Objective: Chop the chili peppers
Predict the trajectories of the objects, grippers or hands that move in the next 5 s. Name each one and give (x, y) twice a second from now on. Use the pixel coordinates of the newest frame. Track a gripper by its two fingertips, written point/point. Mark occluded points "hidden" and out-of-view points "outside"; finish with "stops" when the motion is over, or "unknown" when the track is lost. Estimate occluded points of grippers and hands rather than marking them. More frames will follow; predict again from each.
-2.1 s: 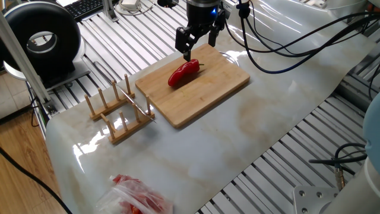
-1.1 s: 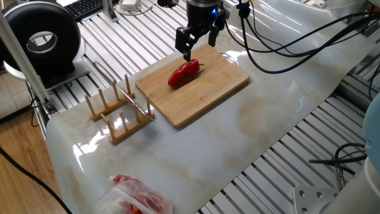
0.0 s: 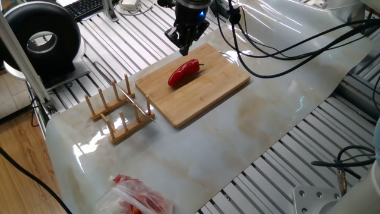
gripper: (183, 54)/(183, 54) (181, 54)/(181, 54) (180, 53)/(180, 53) (181, 55)/(181, 55) (177, 59)/(178, 59) (177, 59)/(178, 59) (174, 60)/(175, 60) (173, 62)/(174, 62) (173, 65)/(174, 65) stops

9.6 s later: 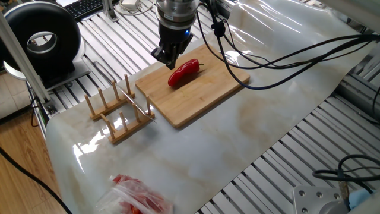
gripper: (170, 67)/(170, 67) (168, 68)/(169, 68) (168, 68)/(168, 68) (165, 68)/(165, 68) (162, 69)/(163, 68) (160, 67)/(160, 67) (161, 65)/(161, 64) (165, 63)/(165, 63) (168, 64)/(168, 64) (173, 63)/(173, 63) (172, 64)/(173, 64)

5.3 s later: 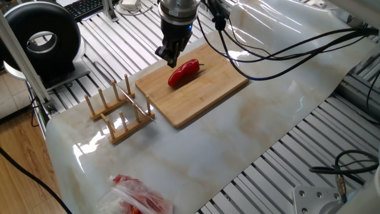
gripper: (171, 66)/(171, 66) (168, 69)/(169, 69) (166, 68)/(167, 68) (160, 69)/(160, 69) (158, 70)/(158, 70) (156, 71)/(156, 70) (163, 74)/(163, 74) (171, 78)/(171, 78) (157, 77)/(159, 75) (137, 77)/(139, 75) (140, 75)/(143, 73)

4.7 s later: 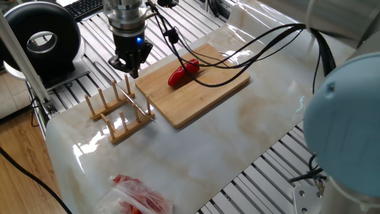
gripper: (135, 77)/(135, 77) (143, 73)/(146, 70) (132, 77)/(138, 71) (121, 86)/(130, 78) (117, 87)/(125, 80) (114, 89)/(123, 81) (115, 90)/(123, 82) (117, 92)/(125, 85) (118, 95)/(126, 88) stops

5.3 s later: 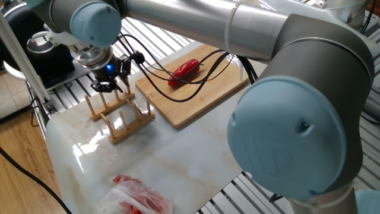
metal knife: (125, 92) (128, 92) (131, 91) (134, 90) stops
gripper: (122, 92)/(128, 86) (122, 89)/(129, 84) (124, 87)/(130, 82) (127, 85)/(133, 80) (128, 86)/(134, 81) (129, 87)/(135, 83) (130, 88)/(136, 85) stops

